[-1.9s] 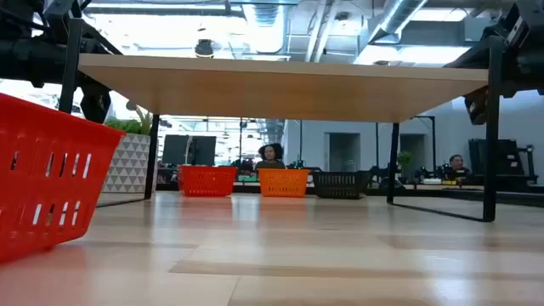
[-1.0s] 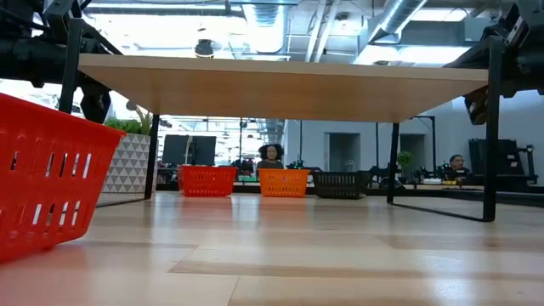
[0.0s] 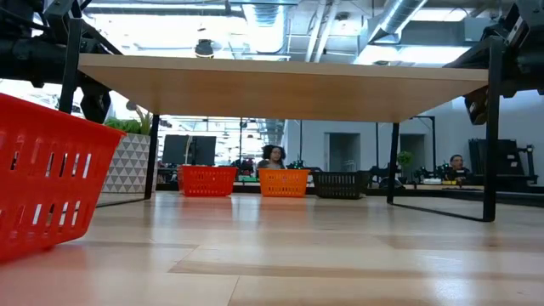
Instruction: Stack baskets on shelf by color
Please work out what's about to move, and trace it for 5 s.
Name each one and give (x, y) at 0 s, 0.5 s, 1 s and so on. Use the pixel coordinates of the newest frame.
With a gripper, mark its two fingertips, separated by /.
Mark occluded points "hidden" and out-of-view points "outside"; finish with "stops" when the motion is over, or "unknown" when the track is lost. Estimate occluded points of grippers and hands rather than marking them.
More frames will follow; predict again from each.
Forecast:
robot's left gripper: (145, 74)/(145, 74) (146, 75)/(146, 75) (148, 79)/(148, 79) (148, 74)/(148, 69) (145, 20)/outside (156, 19)/outside (152, 30)/(157, 11) (151, 33)/(156, 14) (150, 34)/(156, 15) stops
robot's right gripper: (426, 86)/(424, 92) (426, 86)/(424, 92) (426, 85)/(424, 91) (425, 73)/(424, 81) (437, 8)/(433, 21) outside (275, 14)/(288, 30) (232, 103)/(247, 111) (220, 153)/(236, 158) (231, 163)/(249, 168) (229, 162)/(247, 169)

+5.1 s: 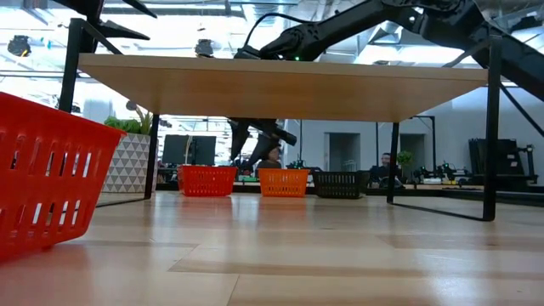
red plastic basket: (207, 180) (207, 180) (207, 174) (207, 168) (208, 167) (210, 168) (210, 168) (211, 169) (218, 171) (234, 144) (237, 89)
orange plastic basket: (283, 183) (283, 183) (283, 183) (283, 183) (283, 183) (283, 183) (283, 183) (284, 182) (289, 180) (311, 182) (320, 184)
black plastic basket: (341, 184) (341, 184) (341, 184) (341, 184) (341, 184) (341, 184) (341, 184) (342, 184) (345, 184) (370, 185) (380, 185)
robot's left gripper: (151, 39)/(158, 21) (153, 41)/(160, 22) (153, 41)/(160, 22) (154, 40)/(161, 21) (153, 42)/(159, 24) (170, 79)/(181, 66) (196, 103)/(207, 99) (196, 145)/(206, 146) (198, 149)/(199, 149) (209, 131)/(209, 131) (214, 64)/(214, 64)
robot's right gripper: (227, 162)/(245, 169) (224, 159)/(244, 168) (217, 156)/(237, 166) (214, 168)/(235, 180) (205, 154)/(224, 168) (229, 95)/(247, 110) (269, 47)/(287, 60) (277, 49)/(295, 61) (277, 50)/(295, 61) (278, 50)/(295, 61) (270, 46)/(288, 59)

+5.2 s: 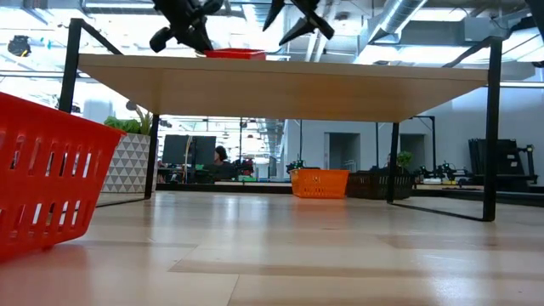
red plastic basket: (235, 63) (248, 50) (256, 38) (251, 29) (231, 16) (211, 3) (192, 10) (163, 25) (162, 26) stops
robot's left gripper: (211, 54)/(211, 54) (224, 42)/(224, 42) (231, 33)/(231, 33) (221, 27)/(232, 13) outside outside outside outside outside outside outside
robot's right gripper: (260, 33)/(276, 48) (262, 32)/(277, 47) (270, 42)/(276, 47) (283, 39)/(283, 39) (267, 27)/(268, 28) (222, 8)/(224, 9) (207, 24)/(209, 27) (207, 36)/(217, 45) (207, 25)/(230, 46) outside/(265, 13) (329, 29)/(349, 37)

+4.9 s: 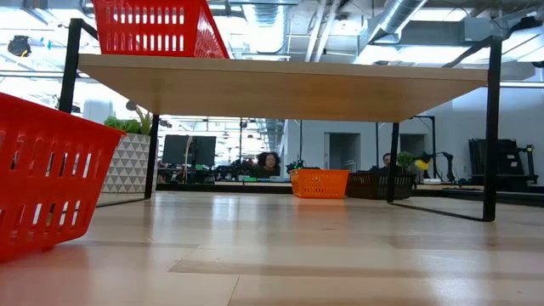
robot's left gripper: outside outside outside outside outside stops
robot's right gripper: (318, 16)/(337, 26) outside/(321, 6) outside outside/(195, 24) (67, 47)/(137, 105) (13, 55)/(82, 120) outside/(59, 95) (72, 29)/(139, 79) (102, 79)/(169, 123) (76, 120)/(147, 164) (49, 137)/(118, 179)

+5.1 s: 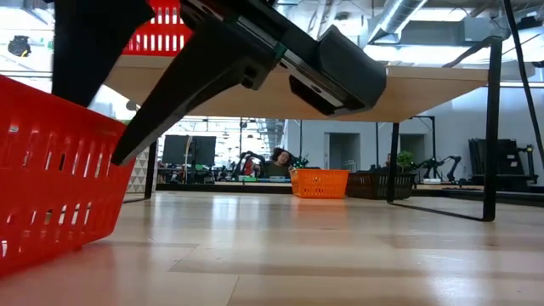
red plastic basket: (58, 172) (47, 155) hidden hidden hidden (162, 1) (159, 4) (159, 12) (161, 20) (162, 21) (162, 25)
robot's left gripper: (106, 1)/outside (106, 1)/outside (101, 4)/outside (98, 6)/outside (92, 11)/outside (93, 12)/outside (93, 12)/outside (93, 12)/outside (92, 12)/outside (84, 16)/outside (84, 17)/outside
robot's right gripper: (60, 144)/(119, 180) (77, 138)/(85, 143) outside outside outside outside outside/(219, 3) (212, 2)/(223, 12) outside outside outside/(176, 10)

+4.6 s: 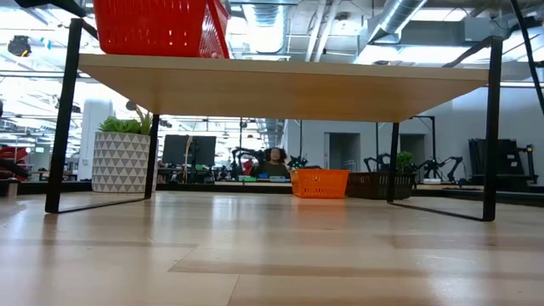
robot's left gripper: (84, 17)/outside (84, 17)/outside (84, 19)/outside (84, 19)/outside (85, 20)/(96, 3) (85, 20)/(96, 3) (85, 19)/(95, 0) (85, 19)/(95, 1) (84, 19)/(95, 1) (84, 21)/(96, 3) (83, 23)/(97, 7)
robot's right gripper: outside (166, 7)/(179, 19) outside (198, 18)/(202, 22) (195, 48)/(197, 49) outside outside outside outside outside outside

